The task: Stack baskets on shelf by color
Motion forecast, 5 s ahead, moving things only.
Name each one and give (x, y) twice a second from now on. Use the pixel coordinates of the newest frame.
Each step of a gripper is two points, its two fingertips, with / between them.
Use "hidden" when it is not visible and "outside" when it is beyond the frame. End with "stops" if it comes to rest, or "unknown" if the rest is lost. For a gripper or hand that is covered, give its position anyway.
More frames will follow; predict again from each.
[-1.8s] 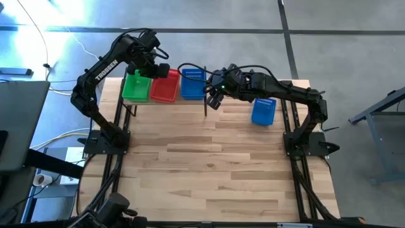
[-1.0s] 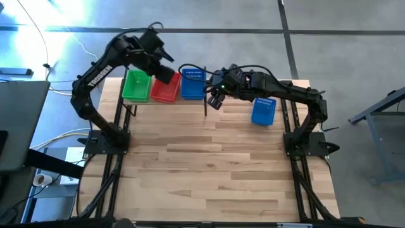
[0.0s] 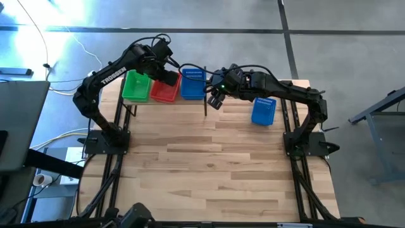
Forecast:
robot's left gripper: (162, 79)/(164, 80) (161, 76)/(163, 77) (158, 74)/(160, 75) (162, 77)/(164, 78) (166, 87)/(169, 88) (168, 90)/(171, 91) (171, 90)/(174, 91) (171, 79)/(173, 80) (159, 77)/(160, 79) (144, 91)/(145, 93) (148, 92)/(149, 94)
robot's right gripper: (212, 88)/(217, 81) (212, 88)/(217, 81) (212, 88)/(217, 81) (213, 86)/(218, 79) (213, 86)/(218, 79) (213, 86)/(218, 79) (213, 86)/(218, 79) (215, 89)/(220, 83) (223, 94)/(230, 91) (239, 106)/(246, 103) (249, 109)/(256, 108)

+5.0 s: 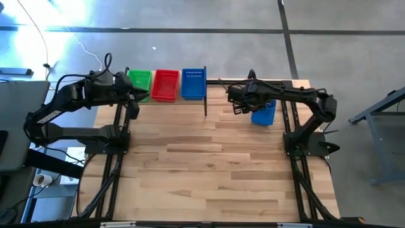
blue plastic basket: (264, 111) (264, 111) (264, 111) (261, 109) (246, 99) (239, 72) (234, 43) (213, 47) (199, 62) (197, 67) (198, 71)
robot's left gripper: (148, 92)/(149, 94) (157, 84)/(158, 86) (160, 83)/(162, 86) (160, 81)/(161, 84) (160, 82)/(161, 84) (160, 82)/(161, 84) (160, 82)/(161, 84) (159, 83)/(161, 85) (159, 83)/(160, 85) (161, 82)/(163, 84) (164, 83)/(166, 85)
robot's right gripper: (249, 109)/(256, 108) (251, 110)/(258, 110) (250, 114)/(255, 114) (251, 115)/(252, 115) (237, 106)/(237, 106) (229, 80)/(229, 80) (229, 54)/(229, 54) (207, 56)/(207, 56) (195, 74)/(195, 74) (195, 76)/(195, 76) (190, 81)/(190, 81)

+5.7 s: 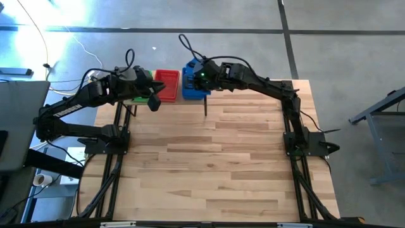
blue plastic basket: (199, 77) (193, 79) (193, 80) stops
robot's right gripper: (194, 84)/(194, 84) (192, 83)/(194, 83) (190, 83)/(194, 84) (194, 76)/(198, 77) (202, 70)/(206, 70) (199, 59)/(200, 55) (195, 67)/(195, 63) (193, 69)/(193, 66) (193, 71)/(193, 67) stops

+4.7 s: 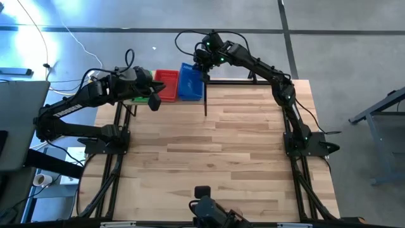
robot's left gripper: (164, 83)/(166, 85) (164, 83)/(166, 85) (164, 83)/(166, 85) (164, 83)/(166, 85) (164, 83)/(166, 85) (164, 83)/(166, 85) (167, 82)/(169, 84) (164, 76)/(166, 78) (162, 78)/(164, 80) (165, 86)/(167, 88) (167, 100)/(168, 103)
robot's right gripper: (193, 69)/(193, 69) (193, 67)/(193, 67) (194, 67)/(194, 67) (198, 68)/(198, 68) (201, 69)/(201, 69) (200, 71)/(200, 68) (199, 77)/(199, 73) (195, 96)/(194, 93) (195, 100)/(195, 97) (198, 98)/(197, 94) (198, 95)/(197, 92)

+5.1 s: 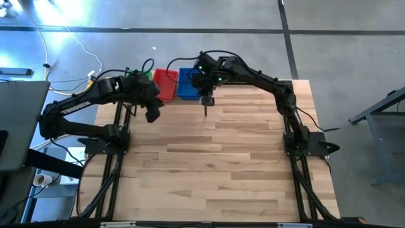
robot's left gripper: (164, 102)/(164, 105) (163, 105)/(164, 108) (167, 102)/(168, 104) (170, 100)/(171, 103) (167, 98)/(168, 101) (155, 105)/(155, 108) (147, 117)/(147, 119) (154, 124)/(154, 126) (158, 130)/(158, 132) (160, 133)/(160, 135) (160, 133)/(160, 135)
robot's right gripper: (198, 95)/(198, 91) (198, 86)/(198, 82) (203, 77)/(203, 73) (204, 75)/(204, 71) (204, 78)/(205, 75) (198, 91)/(200, 88) (197, 99)/(199, 96) (211, 96)/(213, 92) (224, 82)/(227, 78) (242, 73)/(243, 69) (252, 84)/(254, 81)

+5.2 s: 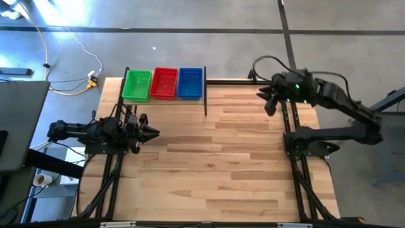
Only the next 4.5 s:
robot's right gripper: (256, 93)/(258, 90) (266, 109)/(267, 106) (267, 117)/(267, 114) (263, 117)/(263, 114) (254, 121)/(254, 118) stops

